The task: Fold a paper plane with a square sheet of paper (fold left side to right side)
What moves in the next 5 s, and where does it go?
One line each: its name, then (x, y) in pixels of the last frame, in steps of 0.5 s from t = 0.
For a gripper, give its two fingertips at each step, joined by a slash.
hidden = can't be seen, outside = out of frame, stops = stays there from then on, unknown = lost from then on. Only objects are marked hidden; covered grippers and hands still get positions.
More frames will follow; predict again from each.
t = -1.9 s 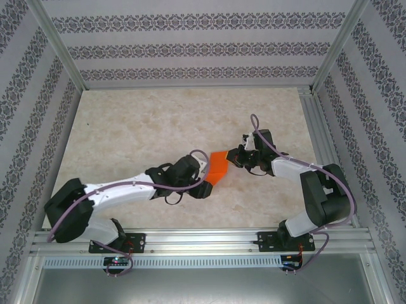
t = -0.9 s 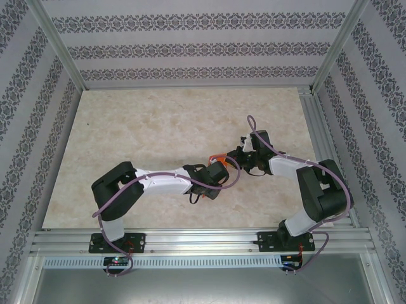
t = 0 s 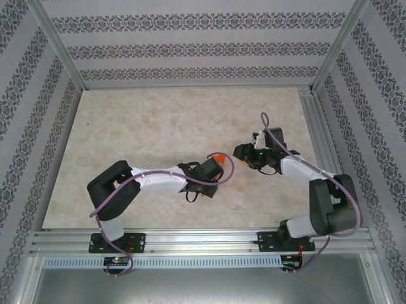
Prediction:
robot's left gripper: (208, 186)/(212, 188) (214, 181)/(215, 181) (212, 182)/(212, 182) (215, 178)/(215, 178) (215, 177)/(215, 177) (211, 181)/(215, 180) (202, 164)/(206, 162) (205, 164)/(209, 162) (207, 165)/(211, 163) stops
robot's right gripper: (231, 155)/(238, 160) (226, 166)/(232, 171) (220, 169)/(225, 173) (215, 166)/(219, 169) (212, 168)/(216, 171) stops

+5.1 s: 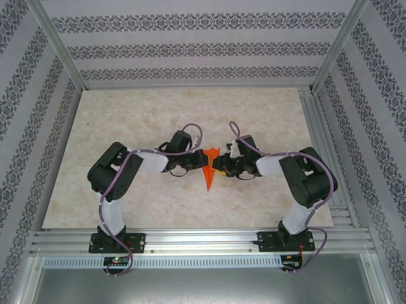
robot's right gripper: (210, 167)/(215, 170) (211, 168)/(215, 171) (211, 168)/(215, 171) (210, 165)/(214, 168) (207, 177)/(209, 178) (206, 178)/(207, 179) (207, 178)/(209, 180) (205, 175)/(207, 177) (203, 178)/(205, 179) stops

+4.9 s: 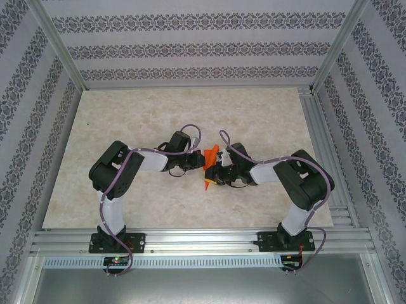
robot's left gripper: (205, 164)/(205, 163) (205, 164)/(205, 163) (206, 161)/(206, 161) (198, 153)/(200, 152) (198, 153)/(200, 152) (209, 161)/(210, 161) (210, 165)/(211, 165) stops
robot's right gripper: (203, 178)/(205, 180) (202, 178)/(205, 180) (203, 179)/(205, 180) (203, 178)/(206, 180) (204, 180)/(207, 181) (204, 180)/(207, 181) (204, 180)/(207, 181) (205, 180)/(209, 181) (219, 161)/(221, 162) (216, 155)/(217, 156) (213, 152)/(215, 153)

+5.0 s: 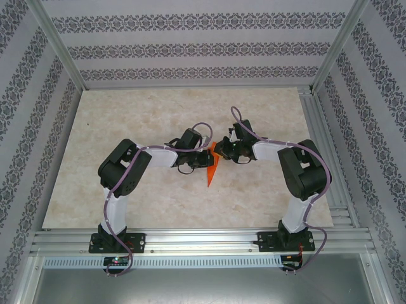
robot's left gripper: (213, 164)/(213, 163) (213, 163)/(213, 163) (213, 163)/(213, 163) (213, 163)/(213, 162) (213, 161)/(214, 161) (213, 161)/(214, 161) (213, 161)/(214, 161) (210, 165)/(211, 164) (215, 168)/(217, 168) (216, 174)/(217, 174) (213, 179)/(214, 179)
robot's right gripper: (213, 152)/(215, 153) (211, 154)/(212, 155) (213, 155)/(215, 156) (215, 152)/(217, 153) (217, 148)/(219, 149) (223, 140)/(225, 141) (216, 141)/(218, 142) (214, 147)/(216, 148) stops

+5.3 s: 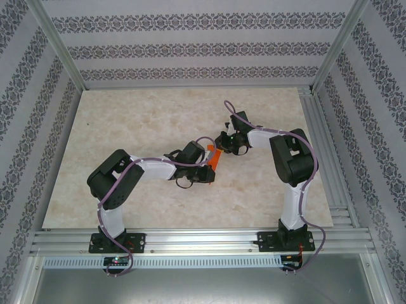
robot's left gripper: (213, 179)/(214, 179) (213, 181)/(215, 181) (213, 182)/(214, 182) (213, 181)/(214, 181) (213, 181)/(214, 181) (213, 181)/(214, 181) (213, 181)/(214, 181) (213, 181)/(214, 181) (213, 181)/(214, 181) (211, 184)/(212, 184) (209, 187)/(210, 187)
robot's right gripper: (214, 148)/(216, 149) (214, 147)/(216, 148) (215, 147)/(217, 148) (212, 162)/(214, 163) (209, 167)/(211, 168) (213, 161)/(215, 162) (220, 149)/(222, 150) (231, 143)/(233, 144) (212, 156)/(214, 157) stops

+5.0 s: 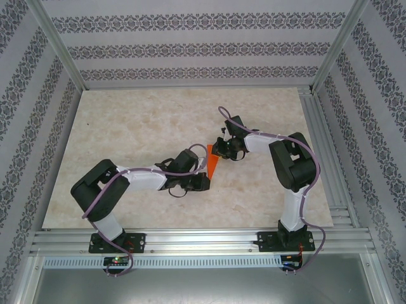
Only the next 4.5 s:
orange paper sheet: (213, 160) (213, 160) (213, 160) (213, 160) (217, 155) (223, 146) (223, 147) (223, 148) stops
robot's left gripper: (208, 187)/(209, 187) (212, 176)/(213, 176) (211, 178)/(212, 178) (211, 178)/(212, 178) (212, 177)/(212, 177) (211, 178)/(212, 178) (200, 161)/(203, 161) (173, 155)/(182, 154) (165, 157)/(175, 156) (163, 158)/(174, 157)
robot's right gripper: (213, 154)/(215, 155) (213, 153)/(214, 154) (213, 153)/(215, 154) (213, 155)/(214, 155) (219, 150)/(221, 151) (227, 141)/(228, 142) (233, 131)/(242, 133) (214, 143)/(226, 142) (226, 148)/(228, 147) (229, 141)/(229, 141)

